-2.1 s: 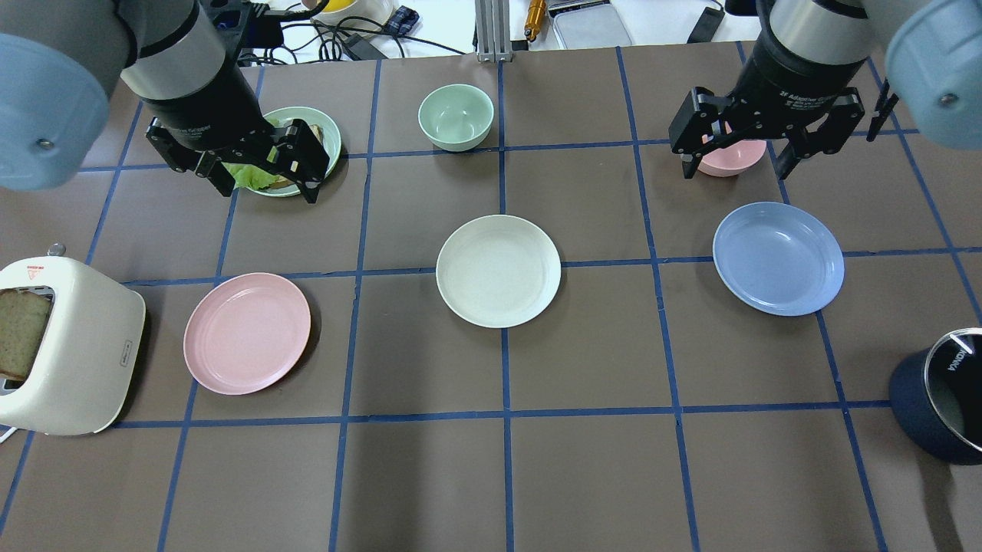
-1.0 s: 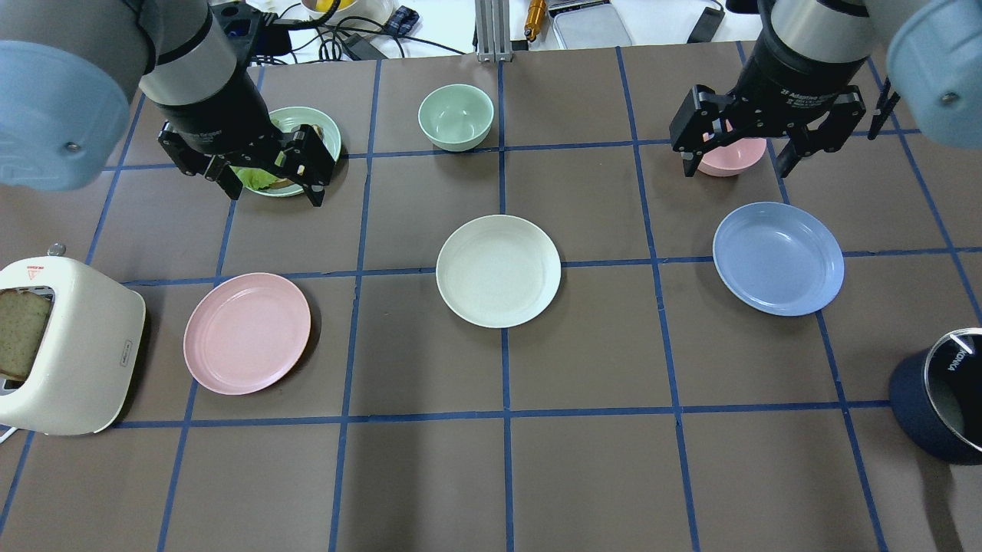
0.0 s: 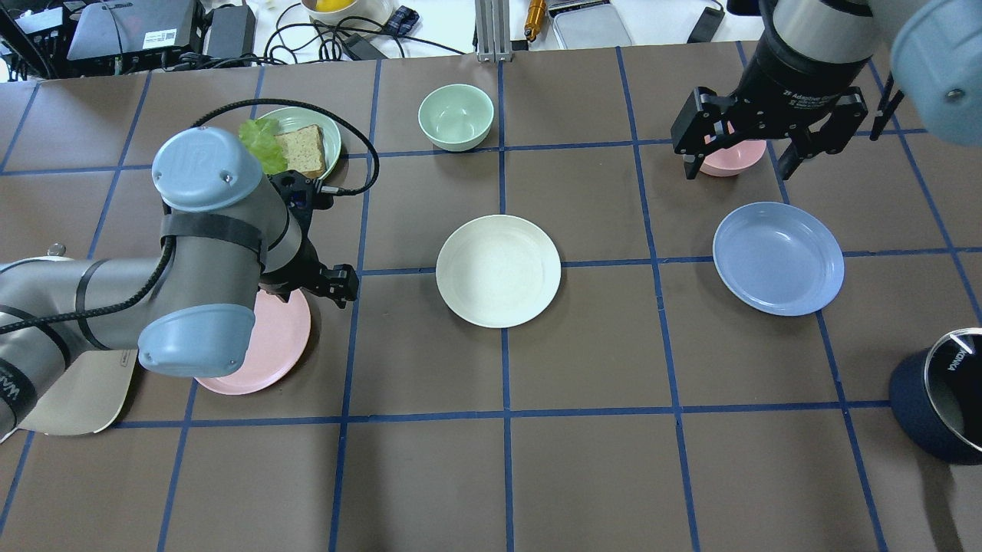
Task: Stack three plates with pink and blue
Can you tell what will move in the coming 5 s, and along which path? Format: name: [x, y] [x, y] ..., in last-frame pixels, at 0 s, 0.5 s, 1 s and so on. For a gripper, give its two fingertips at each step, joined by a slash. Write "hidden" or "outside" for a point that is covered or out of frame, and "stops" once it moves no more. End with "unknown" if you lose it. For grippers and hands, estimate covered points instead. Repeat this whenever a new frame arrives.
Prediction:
pink plate: [247, 333] [247, 333] [247, 333] [247, 333] [247, 333] [247, 333] [268, 302] [301, 252] [337, 208] [404, 221] [478, 247]
robot's left gripper: [290, 295]/[343, 301] [291, 325]/[331, 330] [293, 330]/[320, 334] [285, 330]/[313, 336] [290, 332]/[317, 337] [296, 328]/[316, 333] [309, 313]/[311, 314] [334, 270]/[336, 271] [397, 236]/[399, 238] [463, 255]/[465, 256] [521, 270]/[524, 271]
robot's right gripper: [692, 172]/[777, 173] [692, 172]/[776, 173] [696, 170]/[780, 172] [699, 171]/[783, 173] [701, 172]/[785, 174] [700, 173]/[784, 175] [705, 180]/[789, 180] [720, 169]/[805, 168] [782, 161]/[861, 158] [814, 183]/[878, 172] [822, 206]/[878, 197]

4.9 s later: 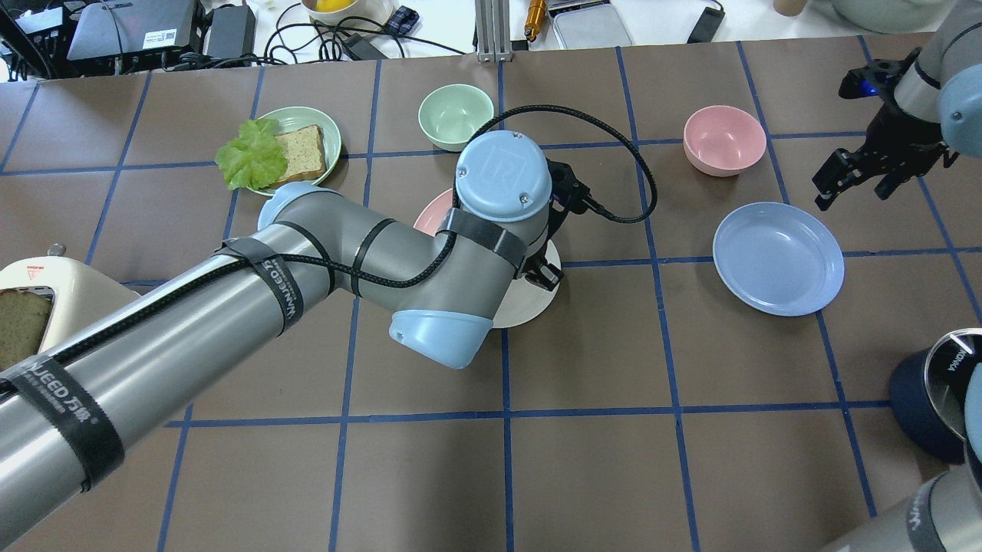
pink plate: [476, 245] [497, 264] stops
blue plate: [778, 258] [778, 258] [778, 258] [778, 258] [778, 258] [773, 260] [742, 238] [665, 230] [593, 241] [539, 255] [496, 273]
robot's left gripper: [517, 268]/[519, 269] [539, 292]/[541, 294] [539, 300]/[541, 302] [535, 281]/[556, 300] [530, 222]/[579, 263] [488, 168]/[544, 206] [424, 131]/[487, 160] [379, 122]/[451, 131] [356, 118]/[430, 119] [312, 121]/[386, 125] [284, 135]/[355, 144]
robot's right gripper: [823, 203]/[879, 193] [809, 234]/[863, 225] [801, 241]/[853, 232] [820, 244]/[866, 237] [829, 250]/[843, 248] [827, 246]/[829, 246] [794, 218]/[796, 218] [697, 219]/[700, 219] [625, 235]/[628, 235] [577, 250]/[580, 250] [558, 260]/[560, 260]

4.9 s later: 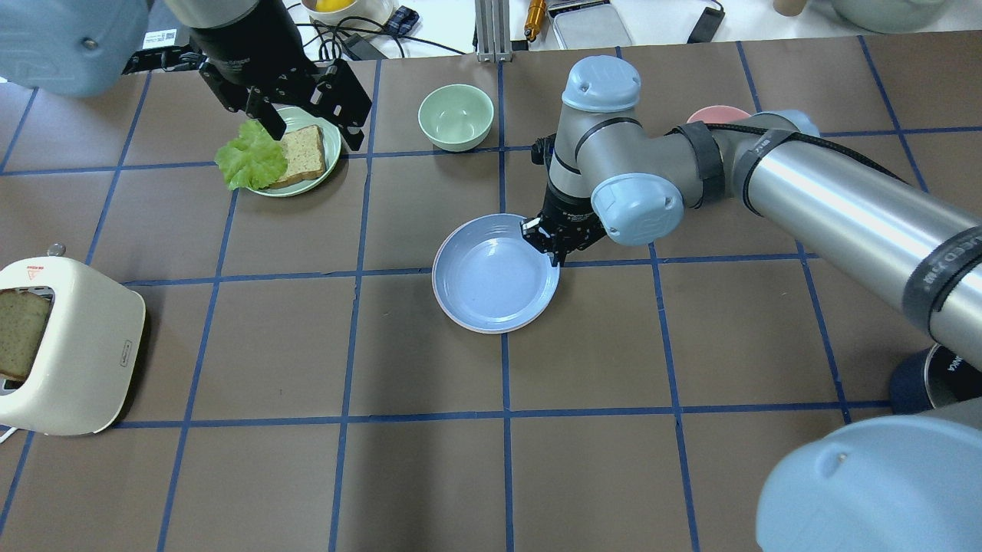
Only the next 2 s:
robot's left gripper: [287, 135]/[358, 144] [271, 141]/[343, 151] [248, 156]/[323, 170] [234, 179]/[315, 179] [226, 183]/[310, 181]
robot's right gripper: [557, 261]/[560, 260] [562, 230]/[594, 227] [606, 159]/[674, 156] [706, 172]/[791, 166] [721, 170]/[811, 163]

